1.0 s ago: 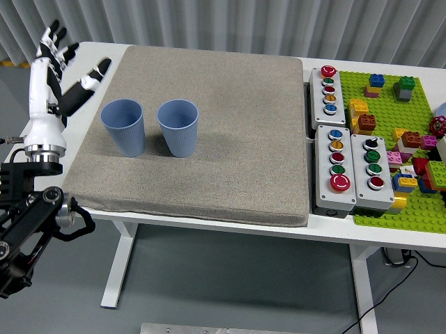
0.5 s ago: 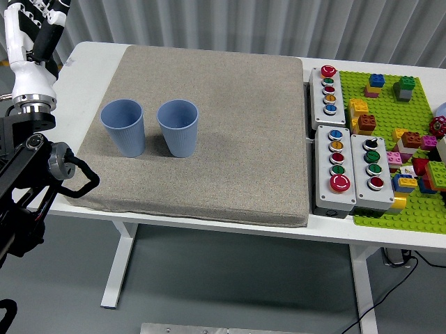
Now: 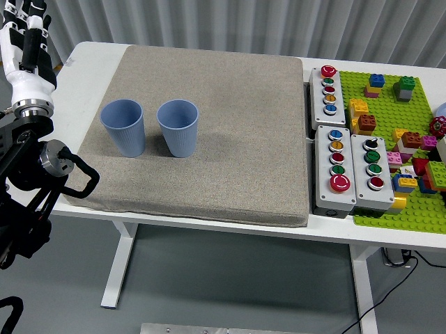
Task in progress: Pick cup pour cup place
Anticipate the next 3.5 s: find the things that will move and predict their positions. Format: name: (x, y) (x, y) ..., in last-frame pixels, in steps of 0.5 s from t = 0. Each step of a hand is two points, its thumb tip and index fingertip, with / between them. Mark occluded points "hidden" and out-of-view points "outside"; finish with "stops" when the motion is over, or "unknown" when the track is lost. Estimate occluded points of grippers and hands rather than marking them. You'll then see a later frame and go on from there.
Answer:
white and black robot hand: (38, 0)/(13, 0) (14, 14)/(20, 16) (0, 46)/(19, 35) (0, 50)/(15, 39) (0, 50)/(12, 37) (0, 46)/(15, 36) (0, 41)/(21, 38) (0, 40)/(22, 40)

